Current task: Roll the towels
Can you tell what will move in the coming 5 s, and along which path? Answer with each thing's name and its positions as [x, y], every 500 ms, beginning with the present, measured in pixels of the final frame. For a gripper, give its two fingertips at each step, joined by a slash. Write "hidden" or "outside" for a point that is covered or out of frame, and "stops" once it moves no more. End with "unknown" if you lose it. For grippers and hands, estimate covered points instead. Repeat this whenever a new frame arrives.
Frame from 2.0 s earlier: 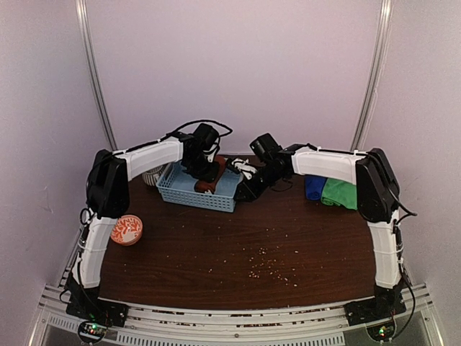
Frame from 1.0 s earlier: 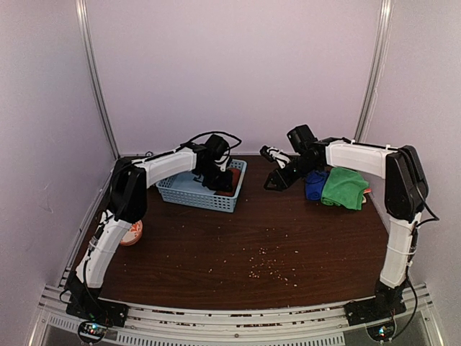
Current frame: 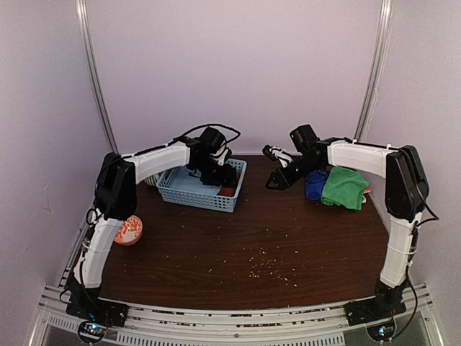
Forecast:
rolled brown towel: [230, 183] [230, 183] [230, 183] [231, 181] [233, 174] stops
light blue plastic basket: [202, 183] [202, 183] [202, 183] [204, 181] [207, 174] stops
green towel: [344, 189] [344, 189] [344, 189] [344, 189] [344, 189] [344, 189] [341, 188] [318, 189] [275, 228] [282, 243] [282, 244]
robot's left gripper: [221, 185]/[237, 186] [217, 170]/[234, 172] [214, 191]/[228, 203] [202, 200]/[208, 204] [202, 196]/[221, 208] [194, 186]/[217, 199] [177, 178]/[205, 186] [178, 170]/[201, 175] [197, 175]/[204, 178] [241, 256]/[243, 265] [234, 266]/[236, 272]
robot's right gripper: [268, 186]/[275, 181] [273, 182]/[280, 178] [319, 167]/[329, 162] [334, 183]/[345, 179] [340, 188]/[352, 182] [338, 201]/[351, 195] [349, 187]/[350, 186] [318, 133]/[318, 133] [325, 198]/[326, 197] [333, 203]/[334, 202] [333, 216]/[335, 213]

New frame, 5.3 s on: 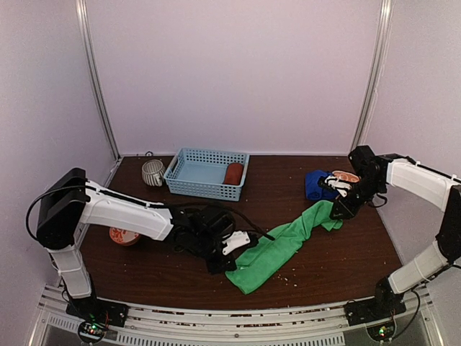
green towel: [282, 245] [275, 232] [263, 230] [261, 257] [260, 255] [251, 221] [243, 206] [240, 218] [240, 218] [240, 218] [274, 200]
robot's left gripper: [234, 267]/[235, 268] [225, 231]/[225, 231] [204, 187]/[204, 187] [199, 247]/[199, 247] [201, 245]/[201, 245] [195, 201]/[195, 201] [194, 245]/[194, 245] [198, 252]/[198, 252] [199, 254]/[199, 254] [200, 254]/[200, 254] [189, 232]/[189, 232]
robot's right gripper: [331, 217]/[335, 212] [320, 216]/[328, 210] [326, 203]/[327, 199] [329, 228]/[332, 216] [308, 226]/[315, 220] [306, 189]/[306, 189] [342, 267]/[340, 254] [302, 203]/[307, 197] [281, 185]/[288, 181] [285, 186]/[285, 185] [316, 143]/[317, 143]

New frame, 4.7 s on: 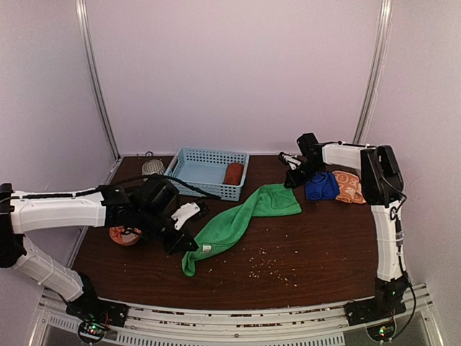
green towel: [240, 218] [278, 213] [277, 251] [277, 252] [277, 252] [277, 252] [270, 202] [264, 221] [258, 243] [254, 258] [255, 259]
robot's left gripper: [196, 247]/[196, 247] [196, 244]/[197, 245] [204, 264]/[207, 269] [215, 292]/[217, 302] [206, 297]/[207, 304] [206, 295]/[206, 295] [178, 190]/[178, 190] [155, 176]/[155, 176] [163, 182]/[163, 182] [175, 204]/[183, 210] [173, 240]/[173, 240]
robot's right gripper: [287, 184]/[287, 184] [321, 169]/[321, 169] [326, 193]/[327, 192] [325, 195]/[325, 195] [324, 198]/[324, 198] [323, 199]/[324, 199] [347, 142]/[347, 142] [370, 151]/[370, 151] [367, 177]/[367, 177] [339, 199]/[346, 197] [343, 234]/[346, 225]

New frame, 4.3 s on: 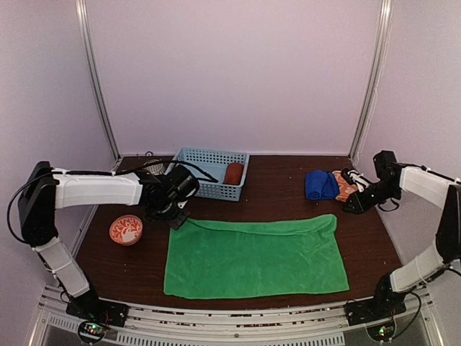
green towel: [254, 258] [255, 259] [255, 259] [256, 260] [256, 262] [257, 263] [257, 264] [257, 263] [257, 263] [260, 250] [262, 238]
robot's left gripper: [173, 214]/[176, 216] [176, 207]/[180, 210] [173, 277]/[173, 277] [176, 297]/[176, 297] [172, 282]/[176, 285] [165, 221]/[173, 223] [170, 228]/[177, 229] [175, 229]/[175, 229] [175, 229]/[175, 229] [180, 216]/[180, 216] [182, 200]/[182, 200]
robot's right gripper: [342, 209]/[346, 207] [343, 203]/[348, 196] [341, 266]/[340, 257] [345, 271]/[344, 263] [356, 258]/[355, 246] [329, 213]/[334, 207] [326, 210]/[332, 204] [323, 217]/[330, 212] [326, 215]/[328, 215] [333, 205]/[333, 204] [337, 189]/[337, 189]

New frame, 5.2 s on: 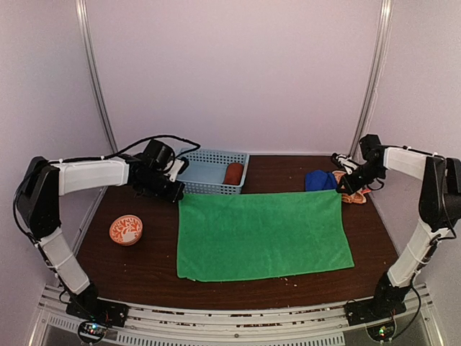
green towel: [262, 236] [263, 244] [263, 251] [263, 254] [264, 255] [264, 256] [264, 257] [264, 257] [263, 254] [263, 251] [263, 248]
robot's left gripper: [181, 197]/[181, 197] [177, 216]/[177, 216] [177, 230]/[177, 230] [175, 243]/[175, 243] [178, 247]/[178, 247] [177, 254]/[177, 254] [178, 261]/[178, 261] [172, 264]/[175, 267] [189, 242]/[191, 243] [187, 238]/[189, 239] [192, 220]/[194, 222]
robot's right gripper: [338, 190]/[338, 190] [344, 205]/[344, 205] [348, 220]/[348, 220] [351, 237]/[351, 237] [353, 243]/[353, 243] [352, 257]/[352, 256] [351, 259]/[351, 259] [354, 265]/[355, 260] [344, 231]/[347, 225] [337, 235]/[340, 231] [336, 221]/[340, 218]

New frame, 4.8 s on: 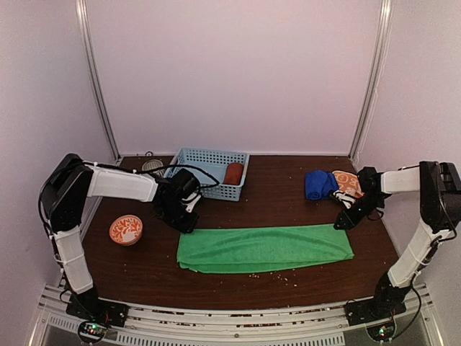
green towel: [263, 249] [264, 246] [266, 243] stops
robot's left gripper: [189, 230]/[191, 231] [183, 212]/[189, 214] [166, 248]/[176, 247] [181, 250]/[188, 248] [181, 250]/[187, 248] [184, 248]/[185, 247] [185, 240]/[185, 239] [187, 237]/[188, 237] [187, 237]/[187, 237] [187, 238]/[187, 238] [184, 249]/[184, 249]
robot's right gripper: [336, 227]/[340, 224] [340, 215]/[345, 210] [351, 253]/[353, 245] [352, 256]/[354, 247] [352, 258]/[353, 249] [351, 259]/[353, 249] [350, 252]/[352, 242] [345, 253]/[346, 245] [349, 250]/[349, 249] [354, 234]/[354, 234] [358, 239]/[358, 239]

